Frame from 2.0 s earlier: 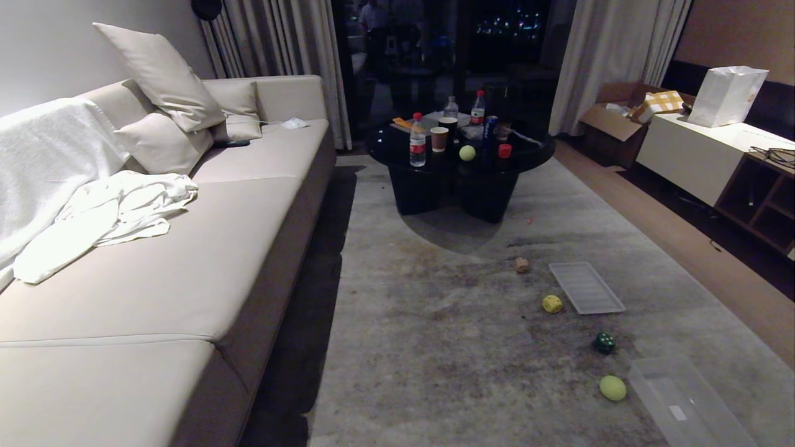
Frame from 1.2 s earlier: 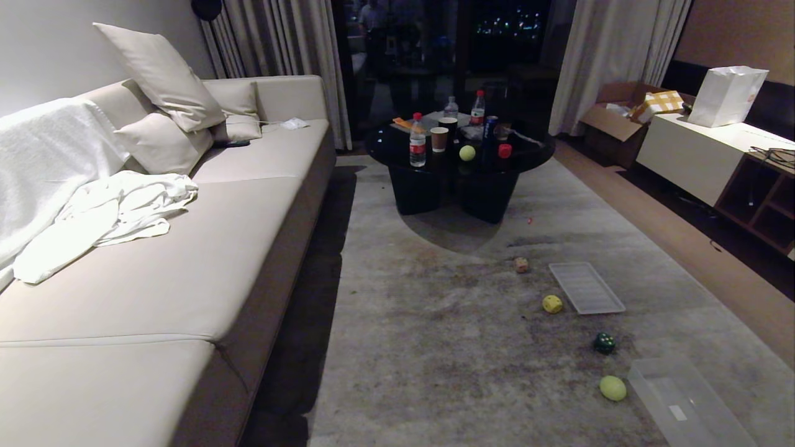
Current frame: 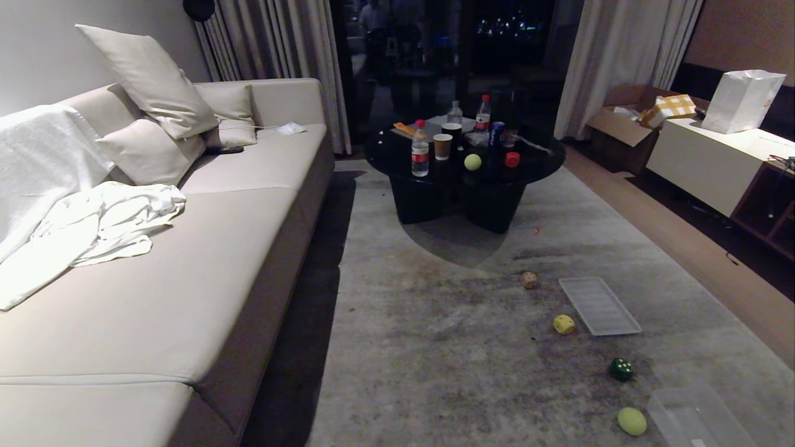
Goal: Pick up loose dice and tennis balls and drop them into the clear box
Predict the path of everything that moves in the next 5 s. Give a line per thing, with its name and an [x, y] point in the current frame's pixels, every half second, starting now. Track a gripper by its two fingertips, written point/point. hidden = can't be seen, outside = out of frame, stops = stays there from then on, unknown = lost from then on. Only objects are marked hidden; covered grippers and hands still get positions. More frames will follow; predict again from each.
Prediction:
yellow-green tennis ball: [631, 421] hidden hidden hidden hidden hidden hidden hidden [477, 394] [472, 375] [471, 365]
dark green die: [621, 369] [641, 399] [661, 431] hidden hidden [600, 409] [551, 391] [491, 369] [447, 351] [443, 336] [444, 326]

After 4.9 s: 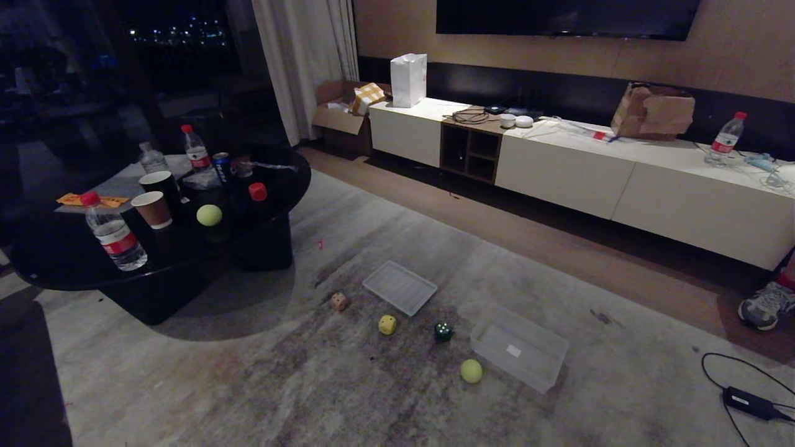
yellow-green tennis ball: [471, 370] [472, 352] [472, 334] [474, 317] [477, 300] [481, 284] [485, 267] [490, 252] [496, 237] [505, 221] [507, 218]
dark green die: [443, 332] [444, 312] [445, 293] [445, 274] [447, 255] [449, 235] [452, 215] [456, 195] [460, 174] [467, 151] [468, 146]

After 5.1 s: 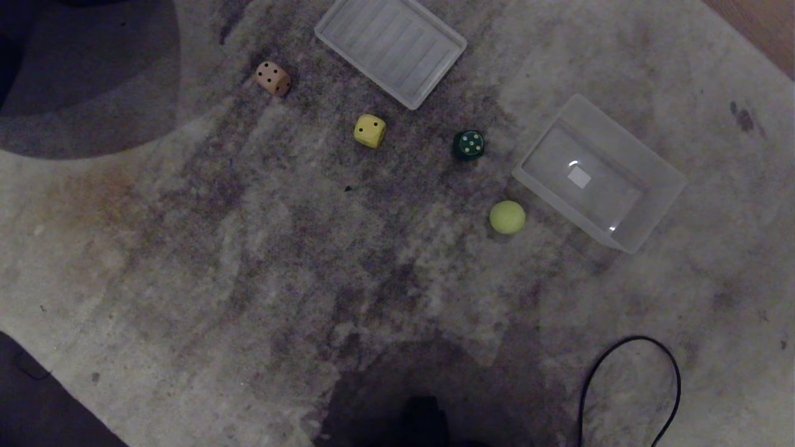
yellow-green tennis ball: [507, 217] [507, 217] [508, 217] [577, 243] [599, 251] stops
dark green die: [468, 145] [468, 145] [470, 145] [552, 165] [578, 171] stops
robot's right gripper: outside outside outside outside outside outside [732, 311]/[733, 311] [635, 277]/[658, 285] [606, 279]/[647, 297] [588, 278]/[631, 302] [584, 272]/[622, 294]

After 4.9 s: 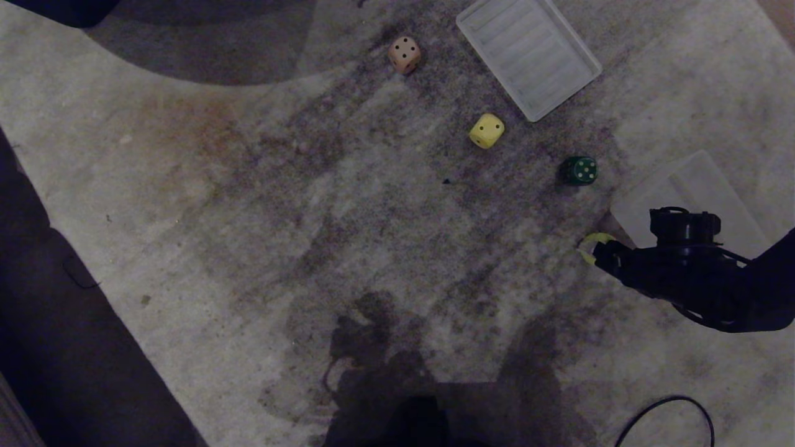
yellow-green tennis ball: [599, 251] [608, 252] [653, 245] [665, 229] [677, 214] [688, 200] [684, 200] [684, 200] [685, 205] [685, 217] [686, 229]
dark green die: [578, 171] [578, 171] [578, 171] [578, 171] [578, 171] [578, 171] [578, 171] [578, 171] [578, 176] [578, 188] [579, 199]
robot's right gripper: [584, 270]/[626, 295] [590, 274]/[613, 287] [628, 270]/[654, 282] [715, 261]/[749, 278] [719, 244]/[775, 270] [731, 279]/[773, 298] outside outside outside stops

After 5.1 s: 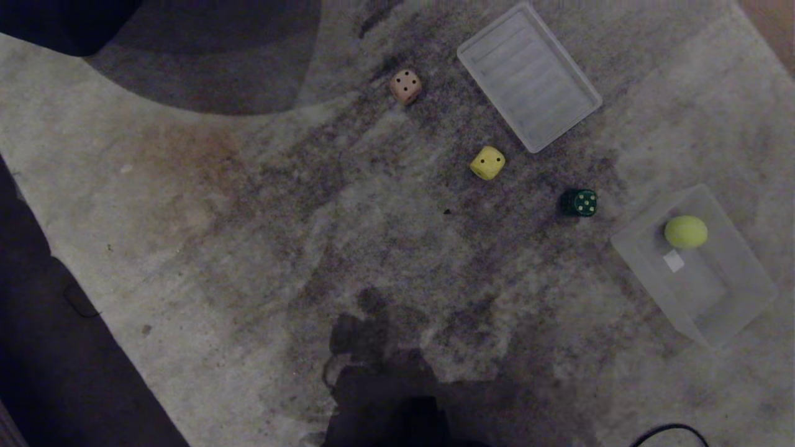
yellow-green tennis ball: [686, 232] [687, 255] [687, 257] [687, 257] hidden hidden hidden hidden hidden hidden hidden
dark green die: [579, 202] [581, 226] [581, 227] [581, 227] [581, 227] [581, 227] [581, 227] [581, 227] [581, 227] [584, 227] [609, 219]
robot's right gripper: outside outside outside outside outside [656, 288]/[657, 289] [598, 247]/[628, 255] [579, 244]/[620, 255] [565, 237]/[607, 250] [568, 247]/[591, 255] [589, 241]/[614, 248]

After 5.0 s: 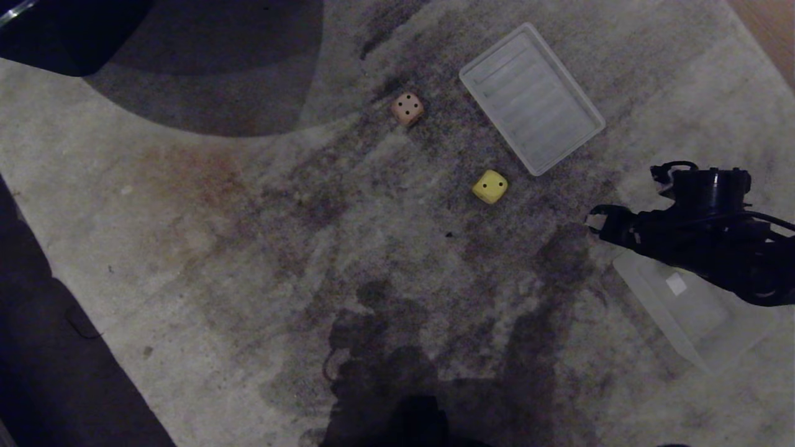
dark green die: [609, 219] [682, 243] [699, 265] [679, 291] [668, 300] stops
robot's right gripper: [589, 241]/[614, 248] [663, 268]/[698, 276] [698, 292]/[735, 301] [672, 304]/[715, 316] [673, 300]/[733, 317] [720, 366]/[733, 368] [732, 377]/[734, 378] outside outside stops

